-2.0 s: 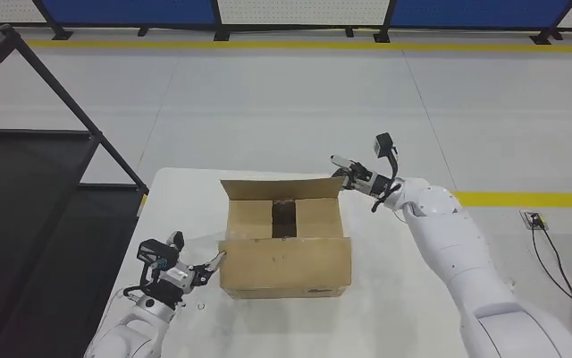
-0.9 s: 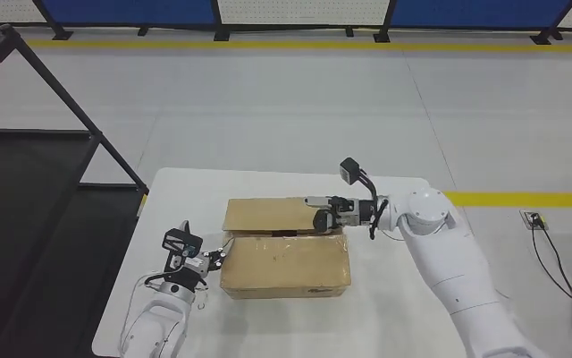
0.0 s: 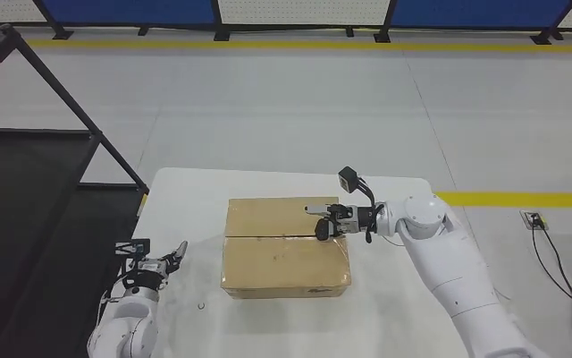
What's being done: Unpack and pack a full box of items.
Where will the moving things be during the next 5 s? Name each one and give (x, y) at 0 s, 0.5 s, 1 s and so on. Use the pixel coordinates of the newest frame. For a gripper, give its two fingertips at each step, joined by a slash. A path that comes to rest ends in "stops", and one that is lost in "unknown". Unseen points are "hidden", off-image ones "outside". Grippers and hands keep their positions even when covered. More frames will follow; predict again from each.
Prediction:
clear tape strip: (197, 248) (194, 249) (189, 240) (183, 222) (178, 206) (174, 204) (170, 229) (176, 238) (175, 246) (182, 247) (191, 246)
robot's left gripper: (135, 245)/(188, 243) (146, 252)/(197, 261) (150, 237)/(199, 242) (129, 226)/(180, 213) (132, 214)/(183, 199) (124, 215)/(179, 199) (118, 243)/(170, 223) (153, 241)/(206, 243) (146, 244)/(200, 250) (132, 250)/(188, 256) (150, 231)/(199, 248)
robot's right gripper: (306, 209)/(318, 232) (301, 213)/(314, 235) (298, 215)/(312, 237) (298, 216)/(312, 239) (301, 216)/(314, 238) (306, 210)/(315, 231) (307, 210)/(316, 232) (303, 211)/(314, 233) stops

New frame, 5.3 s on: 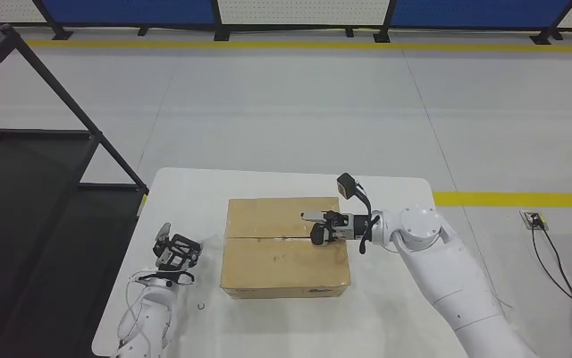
clear tape strip: (197, 246) (185, 219) (181, 213) (193, 236) (202, 253) (201, 254) (201, 254) (201, 253) (201, 250) (202, 246) (200, 242)
robot's left gripper: (159, 224)/(204, 244) (124, 217)/(181, 212) (113, 221)/(174, 208) (112, 225)/(180, 211) (136, 224)/(204, 217) (125, 244)/(182, 266) (125, 243)/(179, 253) (164, 263)/(185, 259) (190, 266)/(177, 236) (207, 256)/(190, 220) (201, 236)/(176, 206)

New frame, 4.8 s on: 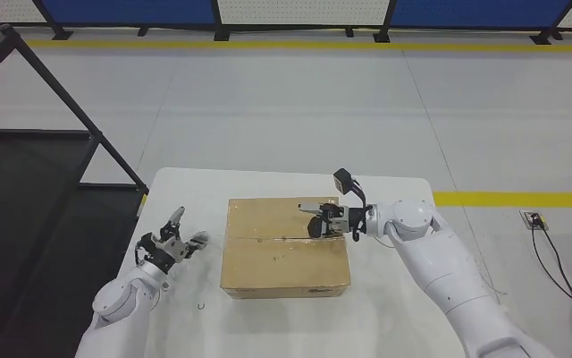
clear tape strip: (202, 243) (200, 241) (196, 239) (183, 230) (171, 223) (173, 217) (192, 211) (231, 218) (245, 221) (256, 227) (261, 231)
robot's left gripper: (205, 239)/(179, 207) (183, 240)/(164, 214) (206, 249)/(194, 220) (187, 219)/(159, 201) (180, 215)/(156, 206) (186, 209)/(169, 205) (217, 209)/(221, 208) (244, 213)/(266, 214) (257, 213)/(284, 212) (271, 213)/(307, 216) (289, 209)/(329, 215)
robot's right gripper: (300, 206)/(311, 230) (296, 207)/(309, 231) (296, 206)/(309, 231) (295, 207)/(309, 231) (295, 208)/(308, 232) (295, 210)/(308, 233) (295, 210)/(309, 234) (305, 206)/(315, 229) (324, 204)/(327, 224) (347, 211)/(342, 226) (355, 215)/(348, 230)

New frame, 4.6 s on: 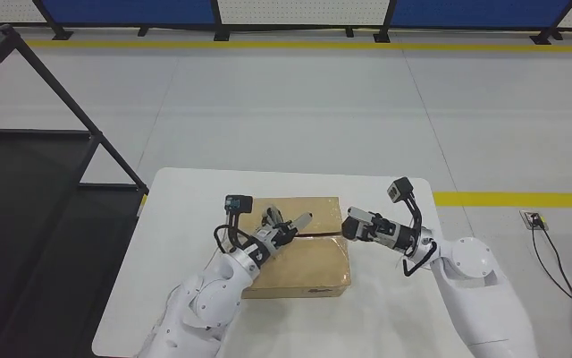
clear tape strip: (258, 228) (262, 232) (265, 235) (268, 237) (268, 237) (268, 237) (268, 237) (269, 238) stops
robot's left gripper: (275, 212)/(311, 216) (291, 208)/(332, 213) (263, 182)/(291, 183) (158, 217)/(161, 209) (177, 222)/(183, 212) (175, 230)/(179, 218) (180, 225)/(184, 215) (185, 223)/(191, 212) stops
robot's right gripper: (350, 211)/(344, 227) (356, 215)/(349, 231) (354, 228)/(344, 239) (313, 224)/(312, 236) (262, 219)/(280, 230) (227, 216)/(264, 221) (241, 210)/(278, 216) (266, 231)/(300, 234) (320, 230)/(335, 253) (318, 231)/(336, 261) (312, 237)/(330, 262)

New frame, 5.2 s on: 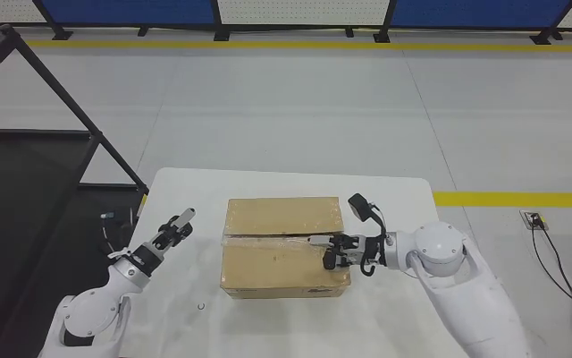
clear tape strip: (271, 242) (271, 243) (271, 243) (271, 243) (271, 242) (268, 238) (265, 236) (268, 236) (271, 235) (267, 233) (264, 229)
robot's left gripper: (184, 222)/(191, 211) (182, 222)/(189, 211) (183, 222)/(189, 211) (181, 223)/(186, 212) (179, 222)/(183, 212) (179, 226)/(183, 215) (178, 228)/(182, 218) (180, 230)/(184, 221) (183, 230)/(188, 221) (198, 236)/(210, 230) (203, 244)/(219, 237)
robot's right gripper: (309, 239)/(327, 260) (307, 244)/(319, 255) (310, 248)/(326, 257) (313, 251)/(326, 257) (314, 246)/(314, 247) (299, 229)/(300, 229) (293, 225)/(293, 224) (304, 219)/(304, 219) (308, 222)/(309, 222) (301, 220)/(301, 219) (284, 210)/(284, 210)

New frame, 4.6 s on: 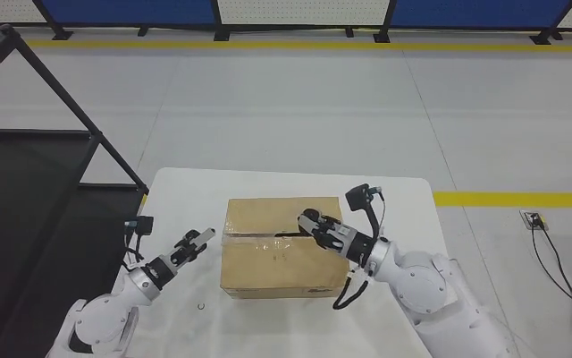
clear tape strip: (266, 233) (263, 229) (260, 224) (259, 223) (259, 223) (262, 223) (267, 225) (272, 230) (277, 234) stops
robot's left gripper: (200, 237)/(212, 231) (203, 245)/(220, 237) (205, 228)/(216, 219) (235, 229)/(236, 222) (240, 225)/(240, 225) (235, 225)/(235, 225) (236, 227)/(236, 227) stops
robot's right gripper: (297, 218)/(298, 218) (281, 208)/(281, 208) (273, 212)/(273, 212) (277, 212)/(277, 212) (277, 214)/(277, 213) (281, 211)/(281, 210) (304, 211)/(305, 211) (313, 218)/(313, 218) (320, 227)/(320, 227) (318, 228)/(324, 228) (323, 226)/(334, 226)

